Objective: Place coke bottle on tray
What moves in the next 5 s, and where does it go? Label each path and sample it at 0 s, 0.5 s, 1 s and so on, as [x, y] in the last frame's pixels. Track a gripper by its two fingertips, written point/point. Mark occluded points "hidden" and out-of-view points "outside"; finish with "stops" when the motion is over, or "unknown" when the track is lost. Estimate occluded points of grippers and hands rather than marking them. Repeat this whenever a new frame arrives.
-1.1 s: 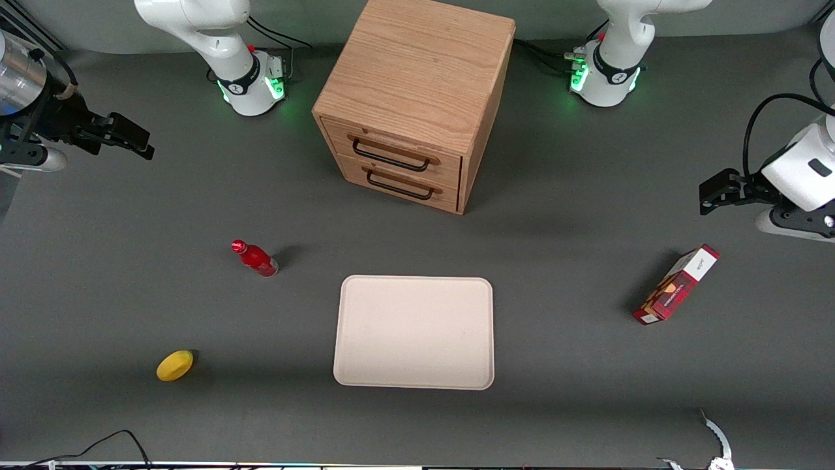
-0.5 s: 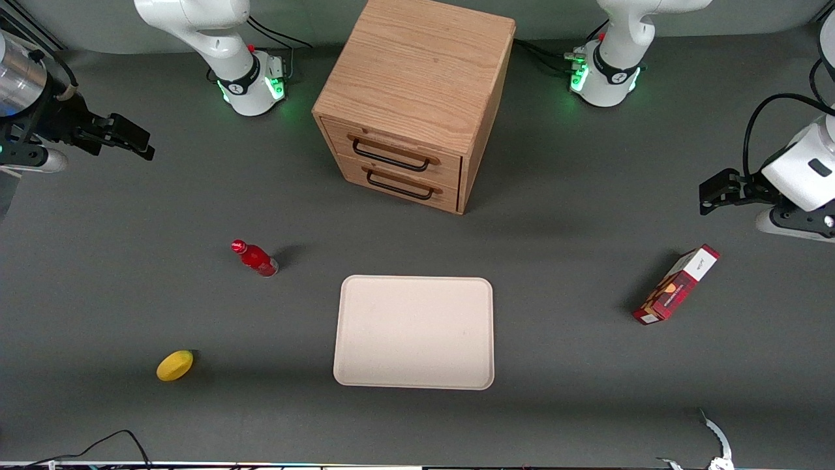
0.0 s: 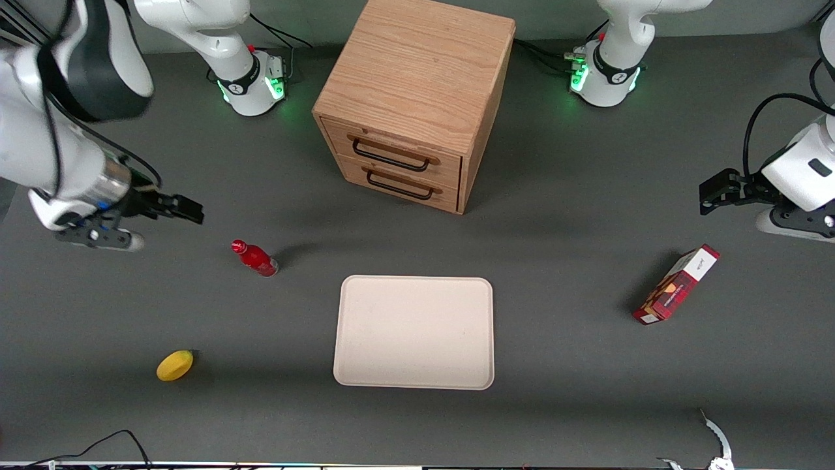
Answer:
red coke bottle: [257, 259] [257, 259] [258, 259] [259, 260] [254, 261] [238, 265] [223, 269] [268, 296] [341, 333] [346, 342] [344, 342]
gripper: [159, 215]/[201, 219] [207, 249]/[243, 254] [225, 249]/[258, 255] [231, 249]/[260, 254] [240, 252]/[252, 254] [195, 242]/[209, 243] [165, 243]/[181, 245] [258, 298]/[272, 304] [325, 326]/[336, 334] [328, 332]/[342, 343] [289, 300]/[325, 323]

